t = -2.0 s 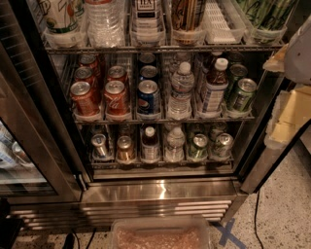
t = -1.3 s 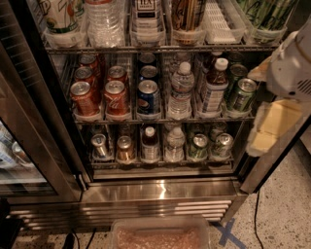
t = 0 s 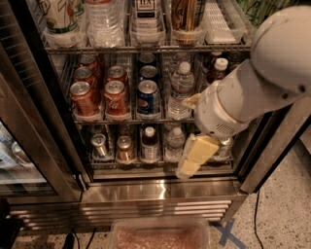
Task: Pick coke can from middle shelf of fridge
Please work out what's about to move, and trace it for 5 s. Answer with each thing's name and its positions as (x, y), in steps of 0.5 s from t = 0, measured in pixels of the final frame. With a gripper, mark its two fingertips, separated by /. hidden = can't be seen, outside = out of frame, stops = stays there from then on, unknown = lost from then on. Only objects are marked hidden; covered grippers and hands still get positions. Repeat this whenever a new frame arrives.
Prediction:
robot gripper with yellow fingers: (182, 176)/(182, 102) (160, 177)/(162, 104) (148, 174)/(151, 102) (136, 178)/(145, 106) (123, 181)/(139, 111) (111, 171)/(140, 107) (106, 161)/(148, 105) (110, 155)/(163, 107) (106, 152)/(161, 106) (96, 149)/(151, 109) (95, 139)/(145, 108)

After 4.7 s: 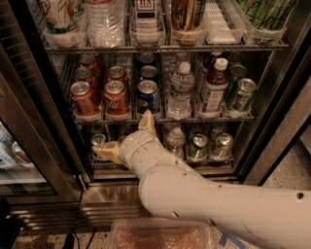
robot gripper with yellow fingers: (93, 148)/(148, 110) (97, 135)/(144, 106) (101, 121)/(140, 102) (104, 112)/(137, 99) (104, 109)/(137, 99) (103, 107)/(136, 98) (100, 105)/(132, 97) (99, 103)/(130, 95) (101, 101)/(132, 93) (103, 98)/(134, 90) (103, 97)/(133, 90)

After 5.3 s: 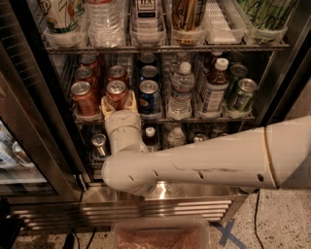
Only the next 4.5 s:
red Coca-Cola can: (118, 99) (118, 99) (118, 99) (119, 95) (120, 92) (124, 88) (133, 81) (144, 78) (138, 85) (138, 92)
robot gripper with yellow fingers: (104, 97)/(132, 91) (104, 97)/(131, 91) (104, 97)/(131, 91) (104, 94)/(132, 88) (104, 90)/(134, 85) (107, 87)/(139, 82) (114, 80)/(148, 74) (125, 78)/(159, 71) (120, 84)/(155, 76) (120, 91)/(155, 82)

